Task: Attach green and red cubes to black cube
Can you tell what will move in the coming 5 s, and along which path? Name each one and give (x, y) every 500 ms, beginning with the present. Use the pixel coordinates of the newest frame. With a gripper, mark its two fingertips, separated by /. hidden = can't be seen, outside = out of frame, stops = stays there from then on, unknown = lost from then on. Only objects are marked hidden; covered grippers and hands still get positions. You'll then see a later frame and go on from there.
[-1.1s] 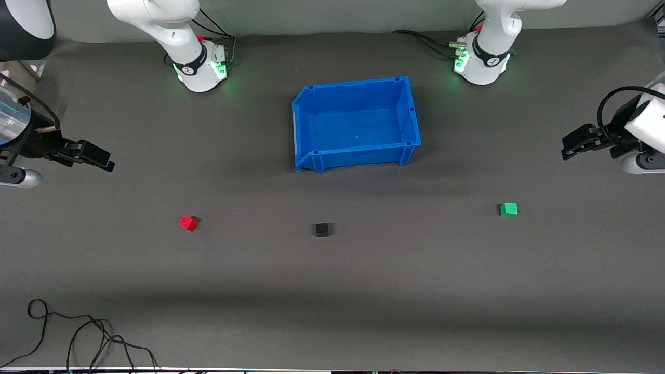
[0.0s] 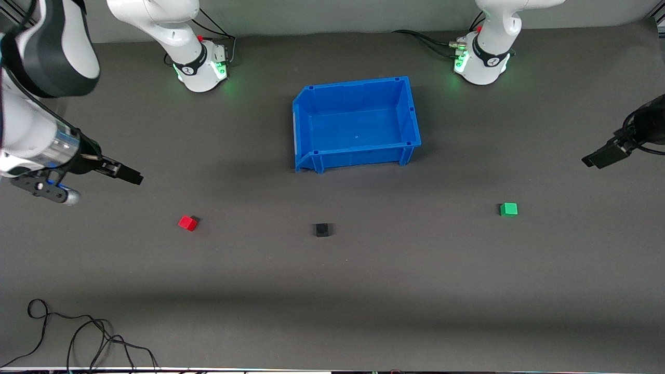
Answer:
red cube: (188, 223) (188, 223) (188, 223) (188, 223) (188, 223) (188, 225) (196, 228) (247, 235) (285, 239) (297, 236) (309, 233)
green cube: (509, 209) (509, 209) (509, 209) (509, 209) (509, 209) (509, 209) (507, 211) (489, 228) (464, 238) (422, 234) (381, 229)
robot's left gripper: (586, 162)/(616, 137) (581, 175)/(585, 139) (564, 190)/(557, 157) (545, 208)/(534, 179) (519, 220)/(510, 193) (512, 220)/(506, 194) (509, 214)/(507, 201) (511, 226)/(507, 216) (459, 255)/(456, 244) (408, 249)/(407, 238) (379, 236)/(379, 225)
robot's right gripper: (108, 170)/(139, 181) (138, 193)/(165, 205) (164, 210)/(187, 220) (179, 217)/(199, 226) (179, 220)/(198, 229) (182, 225)/(192, 230) (186, 229)/(194, 236) (237, 228)/(240, 239) (295, 241)/(295, 253) (303, 237)/(303, 248) (308, 230)/(308, 241)

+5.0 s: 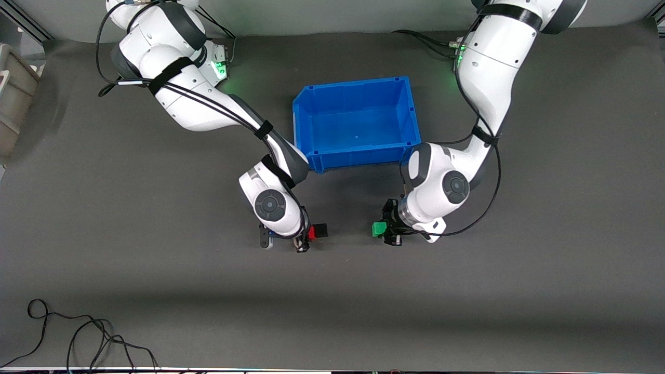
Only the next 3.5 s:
red cube: (310, 233) (317, 235) (325, 237) stops
black cube: (321, 230) (328, 233) (337, 235) stops
green cube: (379, 229) (364, 228) (350, 231) (349, 233) stops
robot's left gripper: (379, 236)/(378, 225) (362, 232)/(360, 222) (350, 236)/(348, 226) (351, 241)/(347, 226) (359, 252)/(353, 225) (426, 262)/(425, 233) (518, 228)/(534, 201) (551, 186)/(581, 168)
robot's right gripper: (308, 230)/(309, 241) (312, 232)/(312, 244) (324, 234)/(324, 245) (324, 234)/(324, 248) (318, 227)/(318, 255) (259, 220)/(263, 251) (175, 177)/(194, 203) (116, 159)/(145, 174)

